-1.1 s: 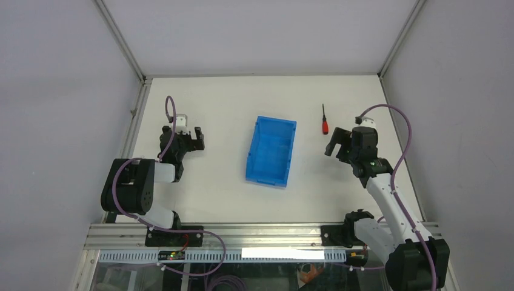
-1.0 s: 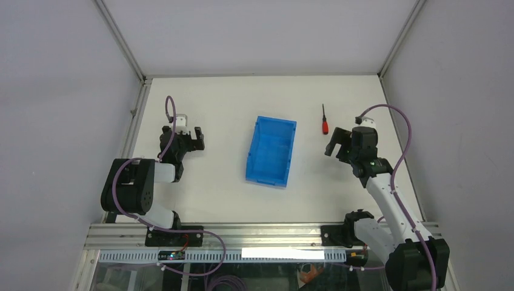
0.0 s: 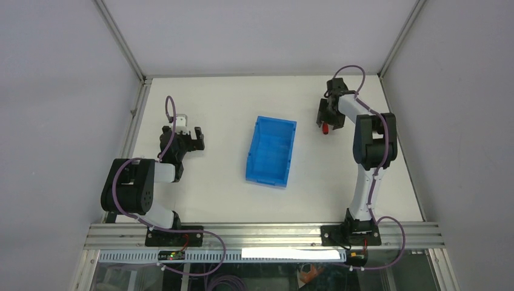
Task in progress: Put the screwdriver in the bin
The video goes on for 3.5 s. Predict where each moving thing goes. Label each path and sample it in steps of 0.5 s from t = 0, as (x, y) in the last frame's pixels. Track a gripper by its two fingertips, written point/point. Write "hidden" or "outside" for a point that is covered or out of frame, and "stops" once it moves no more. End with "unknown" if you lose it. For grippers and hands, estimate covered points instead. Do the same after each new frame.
red-handled screwdriver: (324, 121) (317, 120) (300, 117) (281, 137) (269, 152) stops
right gripper: (318, 125)/(334, 129) (314, 125)/(321, 126) (296, 123)/(304, 125) (278, 144)/(285, 145) (266, 159)/(273, 159) (276, 148)/(291, 149) (308, 124)/(324, 128) (331, 125)/(345, 129)

